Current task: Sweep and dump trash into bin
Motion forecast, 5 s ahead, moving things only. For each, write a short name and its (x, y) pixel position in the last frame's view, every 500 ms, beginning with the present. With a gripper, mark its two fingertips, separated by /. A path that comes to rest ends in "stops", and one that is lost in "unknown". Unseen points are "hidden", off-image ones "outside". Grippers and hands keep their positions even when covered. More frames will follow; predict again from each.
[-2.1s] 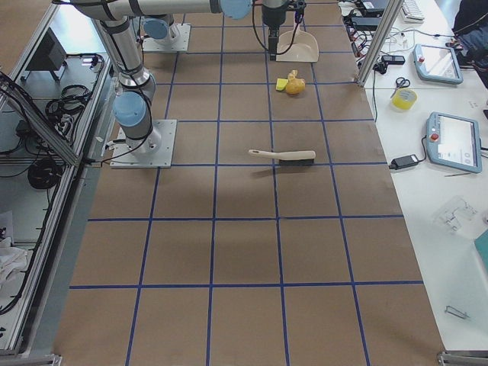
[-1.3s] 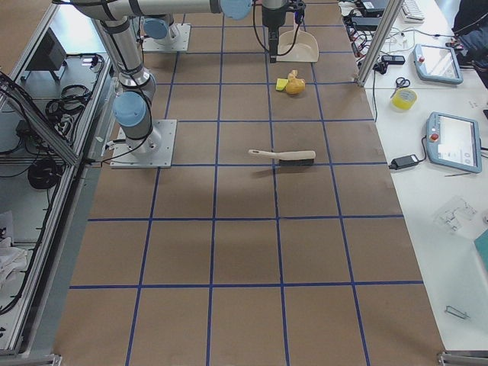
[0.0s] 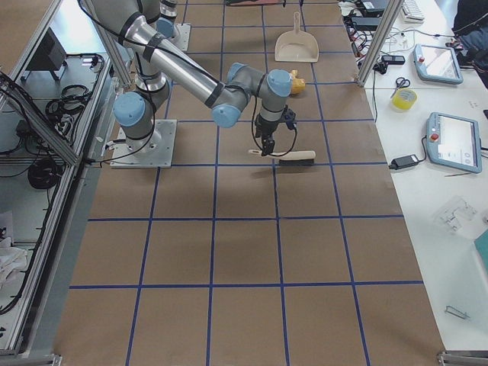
beige hand brush: (288, 157) (288, 157) (288, 157) (288, 155) (287, 153) (290, 146) (289, 123) (288, 104) (286, 95) (283, 89) (283, 83)
robot's left gripper: (299, 7)/(283, 8) (301, 13)/(286, 13) (304, 19)/(290, 18) (304, 21)/(290, 21) (302, 24)/(289, 24) (301, 25)/(290, 25) stops
robot's right gripper: (257, 136)/(263, 153) (258, 145)/(263, 161) (256, 148)/(259, 162) (256, 151)/(258, 160) (256, 153)/(257, 158) (258, 147)/(259, 152) (260, 125)/(261, 129) (258, 99)/(259, 103) (257, 86)/(257, 89) (255, 76)/(254, 79) (255, 74)/(254, 77)

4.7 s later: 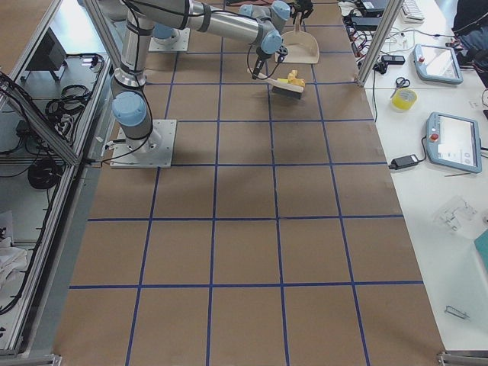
beige hand brush: (281, 87) (284, 79) (285, 68) (284, 55) (284, 45) (286, 41) (292, 47) (302, 58) (312, 63) (308, 58) (298, 50)
yellow sponge: (282, 82) (285, 74) (287, 64) (287, 53) stops
orange-yellow potato-like lump: (296, 85) (300, 76) (304, 67) (308, 59) (310, 59) (311, 59) (311, 59) (311, 58) (311, 57) (310, 54) (308, 49)
small croissant piece: (292, 75) (293, 69) (294, 60) (295, 51) (299, 52) (300, 52) (300, 52) (300, 52) (300, 52) (299, 50) (297, 48)
robot's right gripper: (255, 76)/(253, 78) (257, 71)/(255, 74) (261, 62)/(260, 65) (258, 50)/(257, 53) (257, 40)/(257, 43) (257, 35)/(256, 39) (266, 45)/(266, 48) (280, 62)/(281, 66) (288, 68)/(289, 71) (279, 57)/(280, 60) (271, 49)/(272, 52)

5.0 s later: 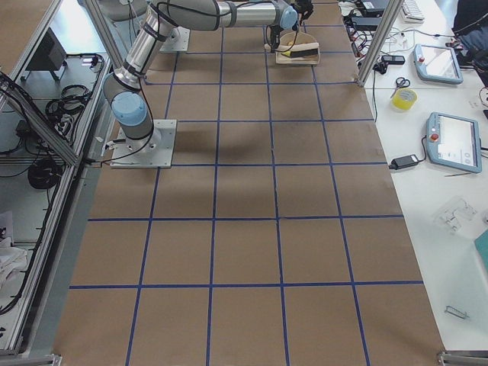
beige hand brush: (297, 50) (306, 57) (310, 76) (309, 117) (304, 137) (299, 147) (296, 153) (297, 153) (296, 153) (294, 154) (292, 155)
beige dustpan: (297, 47) (298, 46) (297, 39) (293, 20) hidden hidden hidden hidden hidden hidden hidden
yellow sponge: (286, 53) (286, 51) (285, 44) (281, 24) hidden hidden hidden hidden hidden hidden hidden
orange-yellow potato-like lump: (308, 49) (308, 49) (307, 43) (303, 23) hidden hidden hidden hidden hidden hidden hidden
small croissant piece: (297, 48) (297, 48) (296, 41) (291, 21) hidden hidden hidden hidden hidden hidden hidden
robot's left gripper: (299, 27)/(293, 26) (299, 27)/(293, 26) (299, 23)/(294, 23) (294, 6)/(289, 5) outside outside outside outside stops
robot's right gripper: (271, 49)/(272, 52) (276, 51)/(277, 55) (288, 75)/(288, 79) (279, 115)/(279, 120) (272, 141)/(273, 146) (266, 147)/(266, 152) (266, 148)/(266, 153) (266, 148)/(267, 153) (265, 148)/(266, 153) (263, 149)/(263, 155) (262, 151)/(263, 158)

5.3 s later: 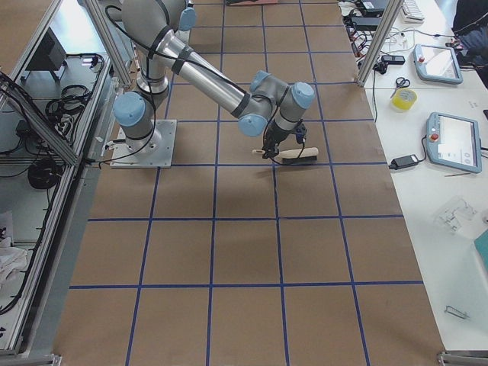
robot's right gripper: (263, 150)/(264, 158) (272, 138)/(273, 148) (274, 102)/(275, 119) (271, 66)/(271, 82) (268, 45)/(267, 60) stops

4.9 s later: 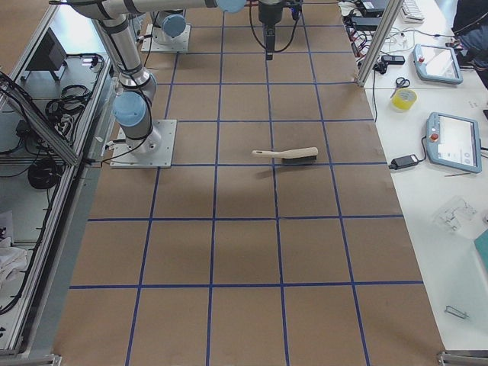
robot's left gripper: outside outside (296, 7)/(290, 8) (296, 19)/(290, 18) (296, 23)/(291, 22) (295, 24)/(290, 24) (297, 24)/(290, 24) (304, 12)/(293, 12) outside outside outside

